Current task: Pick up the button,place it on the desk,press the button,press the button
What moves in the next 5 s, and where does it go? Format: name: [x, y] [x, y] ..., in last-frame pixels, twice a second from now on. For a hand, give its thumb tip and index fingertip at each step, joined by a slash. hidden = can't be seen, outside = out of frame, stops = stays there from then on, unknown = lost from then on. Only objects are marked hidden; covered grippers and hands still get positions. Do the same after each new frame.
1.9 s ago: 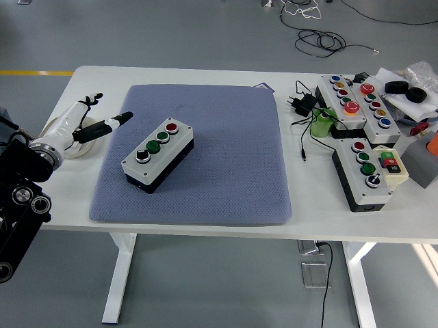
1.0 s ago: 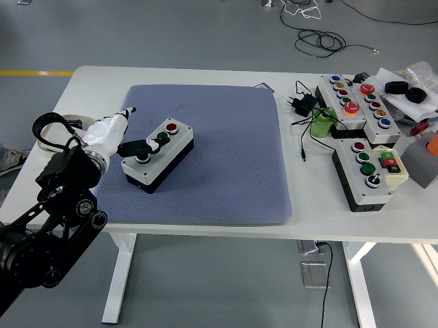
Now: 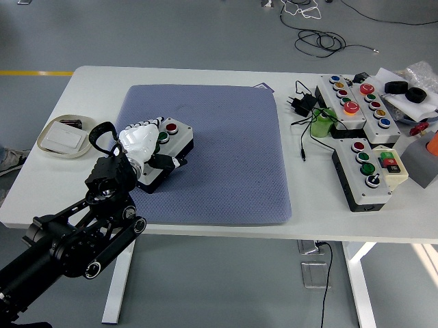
grey four-button control box: [158, 154] [157, 154] [153, 153] [150, 153] [162, 138] [185, 142] [185, 161] [189, 160] [196, 163] [197, 168] [192, 171]
white and black robot hand: [186, 162]/[163, 119] [177, 167]/[160, 122] [167, 167]/[156, 121] [165, 167]/[153, 122] [172, 153]/[165, 106] [192, 163]/[206, 113] [190, 180]/[209, 135] [192, 179]/[212, 135] [199, 182]/[221, 138] [198, 187]/[221, 145] [195, 188]/[215, 147]

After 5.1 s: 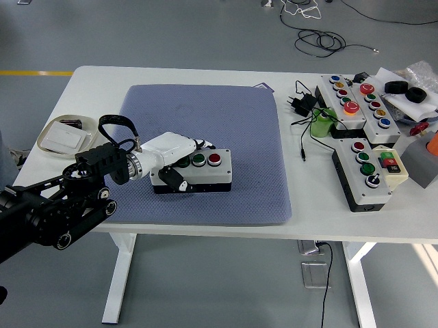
white and black robot hand: [194, 189]/[214, 148] [195, 187]/[215, 148] [196, 187]/[215, 148] [192, 164]/[208, 120] [189, 136]/[203, 93] [185, 139]/[204, 107] [180, 158]/[196, 131] [183, 167]/[201, 145] [187, 175]/[203, 152] [186, 175]/[202, 153] [185, 180]/[200, 156]

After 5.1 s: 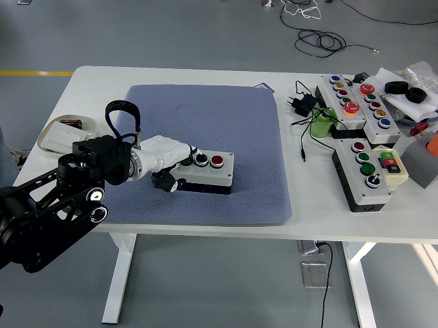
white and black robot hand: [185, 182]/[200, 157] [190, 169]/[207, 146] [198, 175]/[214, 152] [200, 182]/[216, 157] [199, 169]/[215, 142] [192, 126]/[200, 101] [143, 35]/[135, 26] [85, 36]/[101, 45] [88, 56]/[106, 64] [91, 59]/[109, 68] [89, 57]/[111, 66]

